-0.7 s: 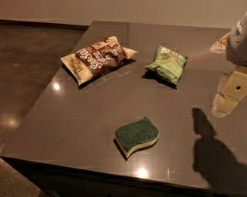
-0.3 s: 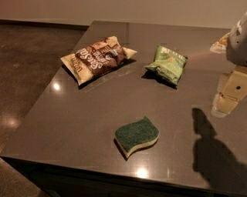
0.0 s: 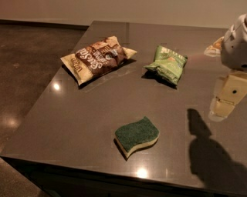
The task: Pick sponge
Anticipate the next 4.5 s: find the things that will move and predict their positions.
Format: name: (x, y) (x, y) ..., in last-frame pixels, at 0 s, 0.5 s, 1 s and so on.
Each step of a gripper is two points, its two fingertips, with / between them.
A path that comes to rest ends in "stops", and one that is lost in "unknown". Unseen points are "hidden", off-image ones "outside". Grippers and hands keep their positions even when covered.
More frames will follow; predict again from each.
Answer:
green and yellow sponge: (137, 137) (137, 137) (137, 137) (137, 137) (137, 137) (137, 137) (137, 134) (136, 128) (135, 111) (135, 98)
robot gripper: (206, 53)/(215, 119) (180, 66)/(197, 132) (156, 79)/(180, 143) (138, 90)/(166, 153) (127, 100)/(159, 160) (125, 106)/(152, 158) (129, 114)/(146, 148) (132, 113)/(144, 138) (131, 97)/(146, 123) (131, 84)/(147, 112)

